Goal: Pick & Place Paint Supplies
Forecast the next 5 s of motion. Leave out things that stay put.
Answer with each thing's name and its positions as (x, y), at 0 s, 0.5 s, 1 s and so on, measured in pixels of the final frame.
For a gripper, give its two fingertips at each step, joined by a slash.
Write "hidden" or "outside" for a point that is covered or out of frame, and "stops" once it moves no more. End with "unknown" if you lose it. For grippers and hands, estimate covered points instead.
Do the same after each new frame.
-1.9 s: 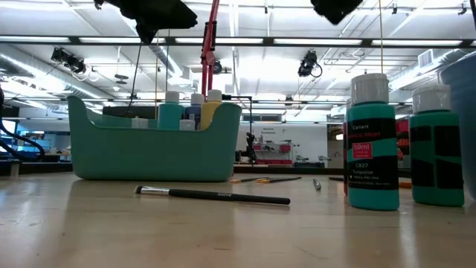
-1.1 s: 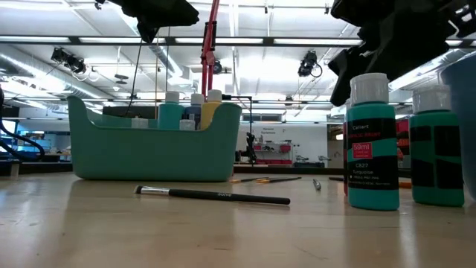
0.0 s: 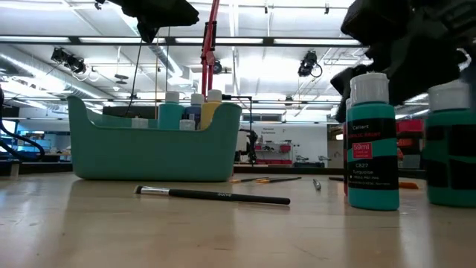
red paint bottle: (361, 147) (354, 145) (319, 109) (284, 76) (253, 61) (225, 52) (216, 52) (217, 57) (217, 57) (217, 56) (213, 59)
robot's left gripper: (199, 21)/(199, 17) (199, 21)/(199, 17) (199, 21)/(199, 17) (199, 21)/(199, 17) (203, 33)/(203, 28) (206, 36)/(207, 19) (220, 52)/(221, 38) (231, 53)/(234, 40) (231, 52)/(233, 41) (231, 51)/(233, 40) (228, 57)/(230, 46)
robot's right gripper: (369, 116)/(340, 124) (357, 113)/(341, 120) (344, 95)/(329, 103) (291, 43)/(283, 55) (266, 22)/(262, 32) (241, 35)/(240, 43) (223, 25)/(223, 34) (225, 31)/(225, 40) (226, 32)/(226, 41) (225, 28)/(225, 39) (226, 19)/(226, 36)

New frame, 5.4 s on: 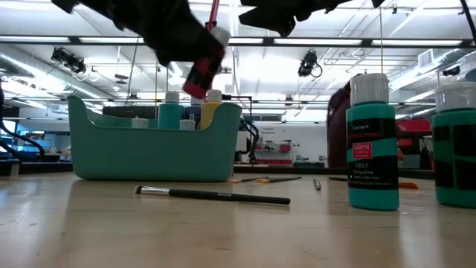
red paint bottle: (207, 63) (183, 85) (159, 106) (181, 89) (182, 106) (178, 125) (176, 140) (176, 146) (176, 147) (176, 147) (187, 147)
robot's left gripper: (219, 58)/(222, 50) (171, 61)/(177, 56) (160, 90)/(168, 84) (183, 81)/(193, 76) (177, 87)/(192, 84) (180, 117)/(195, 114) (195, 134)/(209, 130) (198, 138)/(213, 135) (197, 139)/(213, 135) (199, 134)/(216, 131) (209, 124)/(225, 123)

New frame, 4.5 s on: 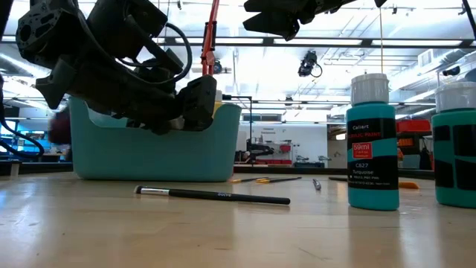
red paint bottle: (176, 147) (187, 147) (195, 147) stops
robot's left gripper: (199, 134)/(216, 131) (209, 124)/(225, 123) (210, 125)/(227, 123) (215, 97)/(232, 95) (216, 21)/(229, 7) outside outside outside outside stops
robot's right gripper: (246, 7)/(244, 26) (246, 7)/(244, 26) (246, 7)/(244, 26) (247, 8)/(244, 26) (265, 7)/(257, 31) (268, 1)/(259, 27) outside/(255, 18) outside/(252, 12) outside/(247, 0) (331, 29)/(309, 62) (388, 53)/(340, 85)

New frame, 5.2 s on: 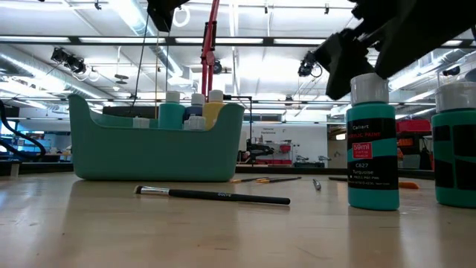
turquoise paint bottle: (372, 143) (367, 143) (362, 142) (223, 96) (189, 134) (184, 147) stops
robot's left gripper: outside outside outside outside outside outside outside outside (204, 54)/(210, 30) (194, 88)/(204, 68) (196, 114)/(206, 97)
robot's right gripper: (378, 76)/(331, 99) (376, 82)/(338, 102) (362, 98)/(339, 108) (226, 60)/(227, 68) (183, 101)/(187, 106) (182, 114)/(186, 116) (186, 86)/(191, 94) (272, 61)/(270, 70) (319, 67)/(315, 73) (327, 58)/(319, 67) (325, 56)/(317, 65)

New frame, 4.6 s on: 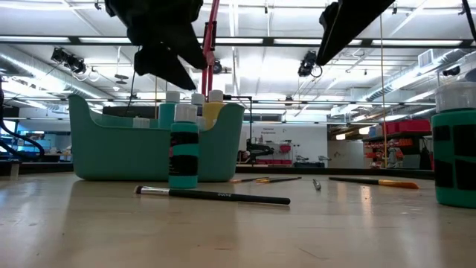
turquoise paint bottle: (184, 147) (184, 147) (184, 147) (184, 143) (180, 123) (165, 94) (162, 112) (161, 132) (163, 145) (165, 148) (166, 148)
robot's left gripper: (193, 90)/(204, 70) (191, 118)/(200, 103) (196, 127)/(204, 120) (196, 126)/(199, 122) (195, 103)/(196, 97) (178, 65)/(176, 61) (166, 64)/(165, 62) (176, 109)/(178, 108) (178, 118)/(181, 117) (180, 120)/(181, 120) (183, 112)/(184, 112)
robot's right gripper: (326, 58)/(319, 66) (324, 56)/(317, 65) (321, 53)/(313, 63) (321, 53)/(313, 63) (320, 53)/(313, 62) (319, 51)/(311, 61) (312, 46)/(305, 57) (310, 44)/(303, 55) stops

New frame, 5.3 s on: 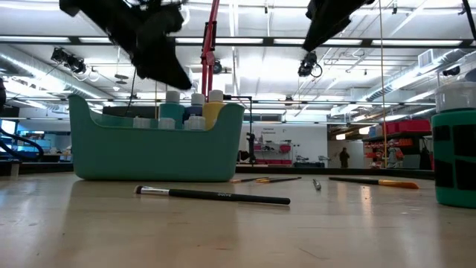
green paint bottle: (461, 146) (461, 146) (461, 146) (461, 146) (465, 146) (439, 146) (356, 147) (273, 148) (237, 148) (232, 148) (227, 148)
robot's left gripper: (190, 88)/(192, 85) (192, 71)/(195, 66) (193, 70)/(196, 65) (194, 69)/(197, 64) (195, 67)/(198, 62) stops
robot's right gripper: (323, 32)/(309, 51) (472, 27)/(413, 64) outside/(430, 105) outside/(427, 119) (469, 115)/(432, 124) (474, 111)/(443, 119) (357, 104)/(341, 109) (246, 98)/(239, 101) (231, 123)/(225, 124) (223, 121)/(214, 122) (227, 96)/(217, 96)

